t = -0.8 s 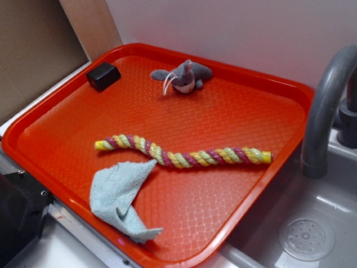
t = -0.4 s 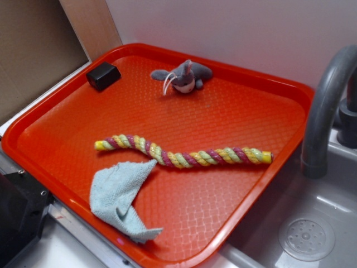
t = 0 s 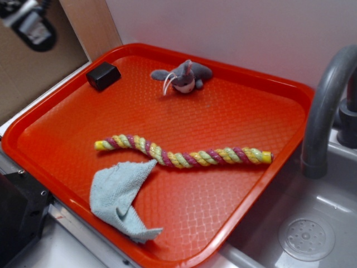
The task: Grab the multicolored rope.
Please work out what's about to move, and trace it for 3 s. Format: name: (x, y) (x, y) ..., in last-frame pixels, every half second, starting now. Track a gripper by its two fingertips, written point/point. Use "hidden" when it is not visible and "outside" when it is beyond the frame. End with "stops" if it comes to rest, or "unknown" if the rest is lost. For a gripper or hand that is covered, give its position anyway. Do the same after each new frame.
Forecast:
multicolored twisted rope: (183, 158) (183, 158) (183, 158) (183, 158) (183, 157) (177, 153) (159, 145)
robot's right gripper: (41, 17)/(54, 35) (152, 46)/(160, 77) (184, 104)/(191, 140) (196, 145)/(200, 183) (202, 152)/(205, 187) (201, 156)/(203, 177) (170, 107)/(175, 122)

